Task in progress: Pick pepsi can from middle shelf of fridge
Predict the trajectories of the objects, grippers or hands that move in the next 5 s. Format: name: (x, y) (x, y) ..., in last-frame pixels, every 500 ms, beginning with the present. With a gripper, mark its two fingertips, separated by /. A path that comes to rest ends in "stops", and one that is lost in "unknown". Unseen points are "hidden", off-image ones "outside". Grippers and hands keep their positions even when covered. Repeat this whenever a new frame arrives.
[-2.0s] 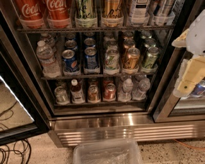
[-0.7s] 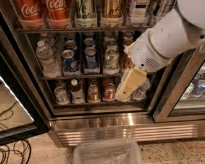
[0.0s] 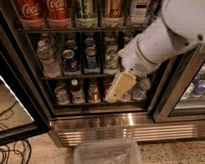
robot gripper: (109, 101)/(118, 53) (90, 110)/(105, 66) (78, 112)/(98, 73) (72, 112)/(94, 77) (69, 115)/(90, 79) (75, 114)/(101, 78) (76, 110)/(105, 73) (82, 105)/(113, 72) (87, 96)/(122, 65) (88, 89)/(126, 59) (84, 87)/(122, 59)

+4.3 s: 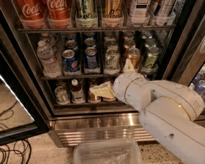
robot gripper: (90, 89)/(128, 59) (85, 88)/(123, 59) (81, 86)/(118, 59) (74, 84)/(112, 59) (62, 86)/(101, 60) (53, 86)/(92, 60) (54, 83)/(94, 58) (50, 85)/(91, 64) (49, 84)/(91, 70) (54, 83)/(97, 71) (59, 81)/(102, 71)

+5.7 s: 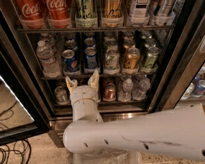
robot gripper: (67, 77)/(97, 70) (70, 75)/(95, 69) (74, 71)/(97, 65) (78, 69)/(97, 63) (79, 67)/(98, 62) (80, 64)/(99, 59) (81, 61)/(100, 56) (82, 59)/(100, 53) (81, 57)/(99, 51) (80, 55)/(98, 50) (80, 54)/(98, 50)

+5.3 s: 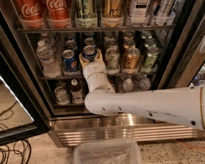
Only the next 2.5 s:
blue Pepsi can: (90, 58) (94, 58) (97, 62) (93, 64) (89, 66) (82, 71)
blue Pepsi can: (91, 50) (91, 53) (90, 58) (91, 59) stops
blue Pepsi can: (90, 42) (90, 44) (90, 49) stops
robot gripper: (81, 54)/(99, 49) (83, 53)/(102, 48) (86, 57)/(104, 52) (81, 59)/(100, 54) (76, 61)/(96, 56) (69, 66)/(90, 60)

